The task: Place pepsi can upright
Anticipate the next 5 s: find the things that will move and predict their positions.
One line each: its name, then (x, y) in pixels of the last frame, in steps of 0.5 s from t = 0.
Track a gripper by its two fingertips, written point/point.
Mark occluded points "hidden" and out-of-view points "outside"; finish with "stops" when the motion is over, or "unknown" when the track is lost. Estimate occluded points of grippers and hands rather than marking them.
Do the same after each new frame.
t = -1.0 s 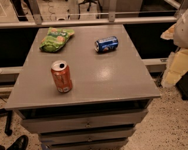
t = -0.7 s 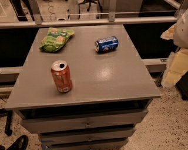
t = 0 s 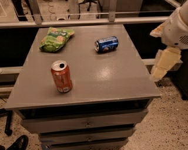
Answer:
blue pepsi can: (106, 44) (106, 44) (106, 44) (106, 44) (106, 44) (106, 44) (106, 44) (107, 44) (107, 45) (108, 41) (109, 34)
robot gripper: (153, 79)/(151, 34) (134, 70)/(133, 30) (119, 62)/(120, 25) (109, 55)/(110, 20) (106, 53)/(107, 21) (104, 55)/(105, 25) (102, 56)/(104, 30) (100, 56)/(102, 34) (100, 53)/(101, 39) (100, 48)/(101, 34) (100, 39)/(102, 27)

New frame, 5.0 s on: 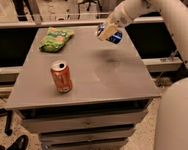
blue pepsi can: (109, 34) (108, 30) (109, 29) (109, 36) (109, 42) (110, 46) (111, 47) (112, 46) stops
robot gripper: (100, 39)/(102, 27) (100, 32)/(102, 21) (102, 28)/(104, 19) (103, 34)/(105, 26) (104, 39)/(106, 32) (106, 42)/(109, 35) (107, 43)/(110, 36) (108, 43)/(111, 36) (108, 43)/(112, 37) (115, 48)/(122, 37) (128, 53)/(136, 36)

